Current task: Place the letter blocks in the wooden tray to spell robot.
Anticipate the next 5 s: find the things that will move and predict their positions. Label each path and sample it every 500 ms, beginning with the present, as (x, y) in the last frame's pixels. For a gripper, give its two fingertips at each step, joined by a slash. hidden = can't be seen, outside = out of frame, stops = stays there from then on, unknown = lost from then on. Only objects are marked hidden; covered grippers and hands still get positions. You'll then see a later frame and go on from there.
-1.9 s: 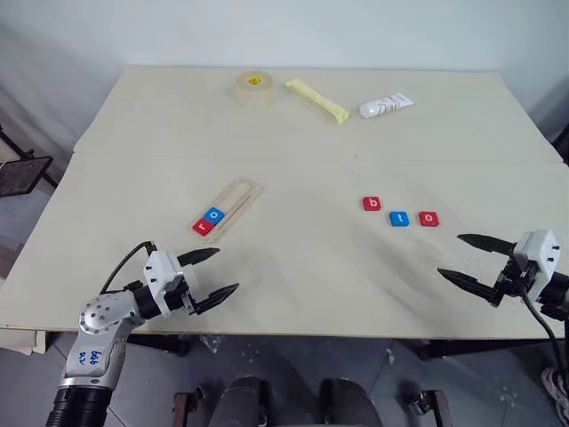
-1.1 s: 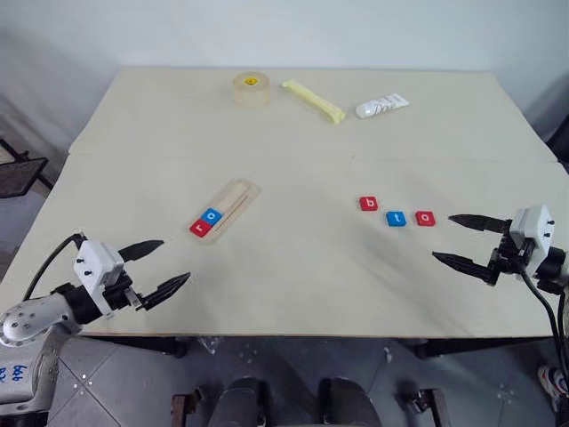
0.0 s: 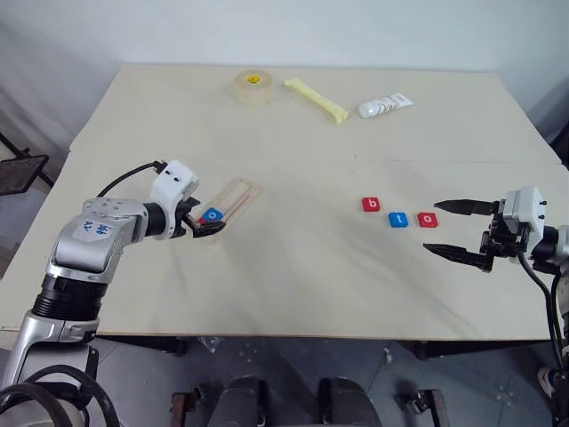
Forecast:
wooden tray: (225, 210) (226, 210) (232, 209) (288, 209) (341, 229) (368, 255) (369, 262) (370, 262) (366, 261) stops
red letter r block: (202, 227) (203, 227) (207, 223) (256, 219) (303, 233) (330, 254) stops
blue letter o block: (212, 215) (214, 215) (219, 213) (272, 212) (322, 230) (349, 252) (352, 257) stops
red letter b block: (371, 205) (372, 205) (375, 205) stops
red letter o block: (428, 220) (429, 220) (432, 221) (433, 222) (437, 223) (438, 223) (438, 223) (440, 224) (435, 223) stops
blue letter t block: (398, 220) (400, 220) (403, 221) (403, 221) (407, 222) (408, 222) (408, 222) (410, 223) (405, 222) stops
left gripper: (200, 202)/(226, 223) (201, 209)/(225, 230) (204, 210)/(227, 232) (257, 204)/(272, 232) (308, 218)/(317, 250) (335, 238)/(342, 272) (337, 233)/(343, 272) (308, 173)/(318, 215) (261, 195)/(272, 236) (254, 222)/(260, 265) (256, 229)/(260, 273)
right gripper: (433, 205)/(422, 245) (435, 205)/(424, 244) (436, 203)/(424, 243) (437, 214)/(425, 254) (451, 228)/(435, 268) (465, 240)/(445, 279) (466, 236)/(444, 274) (473, 233)/(442, 260) (470, 225)/(434, 242) (457, 225)/(422, 242) (464, 228)/(428, 246)

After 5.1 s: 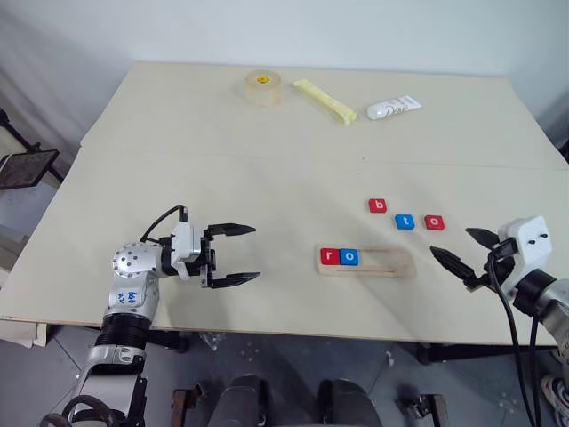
red letter b block: (378, 206) (372, 205) (370, 204) (367, 204) (362, 200) (421, 217) (433, 254) (432, 257) (432, 257) (434, 258) (419, 258)
red letter o block: (434, 222) (429, 220) (427, 219) (424, 218) (423, 217) hidden (429, 220) stops
left gripper: (256, 230)/(260, 273) (264, 230)/(268, 275) (264, 233)/(270, 278) (265, 236)/(272, 282) (265, 234)/(273, 281) (264, 243)/(267, 288) (264, 244)/(267, 289) (265, 244)/(267, 291) (266, 247)/(268, 293) stops
right gripper: (465, 229)/(429, 246) (437, 197)/(403, 213) (405, 194)/(374, 208) (378, 192)/(350, 204) (370, 195)/(354, 204) (429, 219)/(408, 221) (443, 256)/(421, 256) (448, 267)/(415, 263) (444, 257)/(422, 289) (433, 245)/(424, 278) (415, 247)/(412, 271)

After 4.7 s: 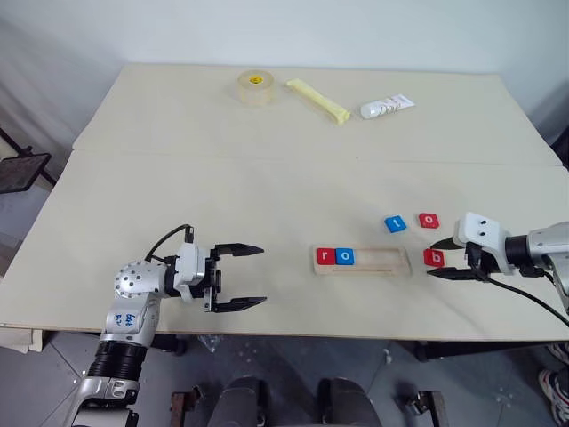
red letter b block: (434, 258) (410, 258) (386, 257) (367, 255) (365, 256) (363, 257) (362, 255) (362, 252) (363, 252) stops
left gripper: (265, 250)/(268, 298) (266, 249)/(270, 296) (268, 247)/(272, 294) (269, 245)/(273, 292) (270, 244)/(274, 291) (271, 243)/(275, 290) (271, 243)/(275, 289) (270, 243)/(274, 289) (271, 243)/(275, 289) (271, 240)/(274, 286) (270, 238)/(273, 282)
right gripper: (429, 246)/(426, 272) (406, 247)/(403, 270) (382, 247)/(380, 267) (363, 246)/(361, 264) (362, 250)/(360, 267) (361, 253)/(358, 269) (358, 259)/(358, 265) (360, 261)/(360, 264) (394, 242)/(391, 249) (440, 241)/(423, 253) (487, 246)/(453, 262)

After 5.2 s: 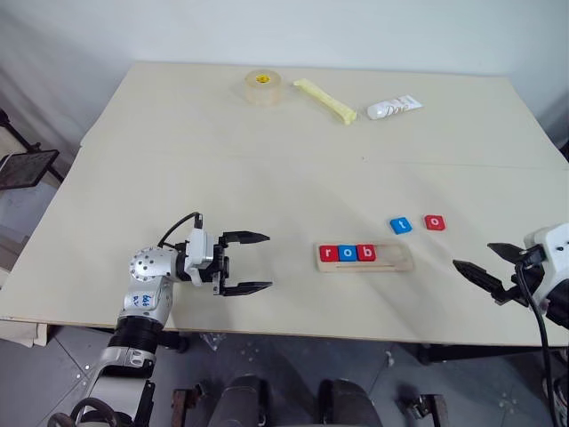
red letter o block: (435, 222) (434, 222) (432, 222) (434, 233) (435, 244) (437, 254) (435, 252) (437, 254) (429, 257) (394, 250) (384, 247)
right gripper: (486, 245)/(453, 260) (457, 222)/(424, 229) (448, 218)/(414, 222) (447, 229)/(416, 232) (446, 241)/(418, 241) (447, 252)/(413, 251) (442, 236)/(416, 263) (433, 241)/(427, 272) (424, 248)/(422, 265) (389, 240)/(387, 258) (382, 239)/(380, 254)

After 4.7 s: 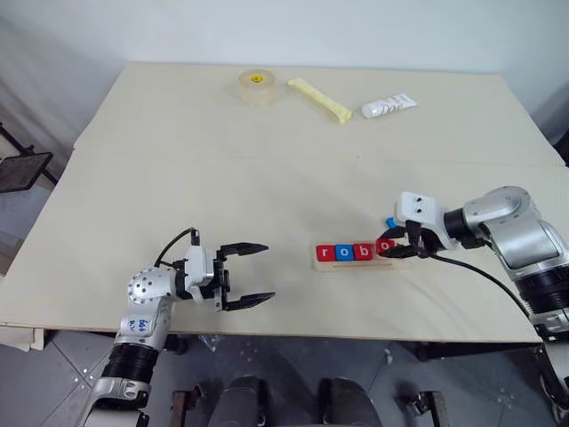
red letter o block: (385, 246) (383, 248) (382, 250) (379, 251) stops
blue letter t block: (397, 224) (397, 224) (397, 224) (396, 223) (397, 224) (400, 225) (401, 225) (401, 226) (399, 225) (401, 224) (407, 215)
right gripper: (380, 237)/(378, 254) (383, 240)/(382, 253) (387, 244)/(386, 252) (388, 247)/(387, 251) (385, 241)/(384, 245) (425, 228)/(410, 246) (443, 220)/(418, 243) (430, 215)/(403, 232) (416, 212)/(389, 227) (414, 214)/(390, 228) (415, 213)/(399, 221)

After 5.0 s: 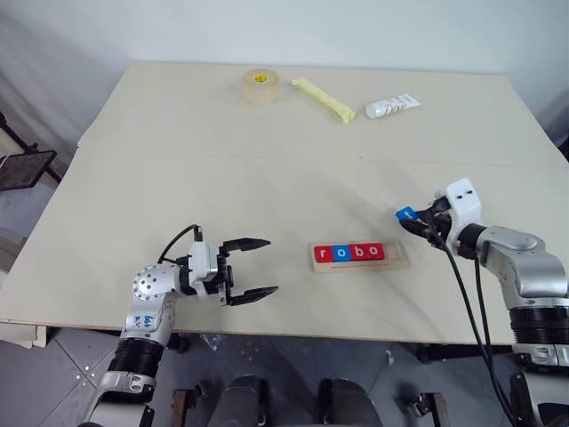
blue letter t block: (407, 215) (420, 233) (433, 250) (441, 260) (438, 259) (434, 257) (424, 252) (415, 247) (400, 245) (394, 247) (389, 249)
left gripper: (271, 242)/(279, 286) (271, 242)/(277, 286) (271, 241)/(276, 286) (270, 243)/(274, 288) (266, 251)/(270, 297) (263, 256)/(267, 301) (265, 252)/(270, 297) (266, 247)/(273, 292) stops
right gripper: (415, 213)/(399, 221) (431, 230)/(407, 237) (447, 248)/(414, 253) (458, 262)/(423, 275) (452, 248)/(437, 277) (439, 241)/(439, 277) (428, 239)/(428, 268) (418, 237)/(417, 260) (401, 235)/(401, 255) (393, 231)/(395, 261) (388, 228)/(391, 261)

